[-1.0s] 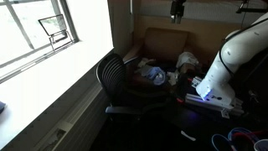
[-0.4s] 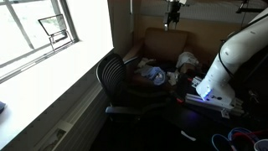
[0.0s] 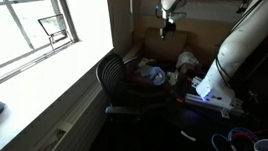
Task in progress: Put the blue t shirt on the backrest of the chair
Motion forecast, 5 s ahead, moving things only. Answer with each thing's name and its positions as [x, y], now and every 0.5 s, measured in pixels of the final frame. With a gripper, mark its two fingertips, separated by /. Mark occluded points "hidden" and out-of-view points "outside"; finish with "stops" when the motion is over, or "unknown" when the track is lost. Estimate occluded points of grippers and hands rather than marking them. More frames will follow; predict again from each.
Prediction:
gripper: [171, 36]/[164, 40] [170, 38]/[163, 42] [175, 51]/[169, 56] [172, 52]/[165, 57] [162, 55]/[155, 59] [161, 55]/[154, 58] [156, 57]/[149, 58] [160, 59]/[152, 61] [164, 58]/[156, 61] [166, 63]/[159, 67] [166, 64]/[159, 68]

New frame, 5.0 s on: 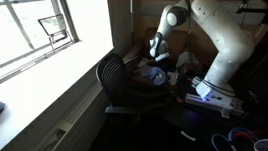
blue t-shirt: [153, 74] [153, 74] [153, 74] [153, 74] [150, 74] [144, 69] [139, 65] [129, 58] [118, 51] [106, 44] [108, 50]
gripper: [166, 64]/[159, 68] [164, 68]/[157, 70] [164, 70]/[159, 71] [162, 71]/[161, 71] [154, 66]/[154, 66] [142, 51]/[142, 51] [140, 44]/[140, 44] [126, 37]/[126, 37] [100, 13]/[100, 13] [105, 21]/[105, 21] [112, 34]/[112, 34]

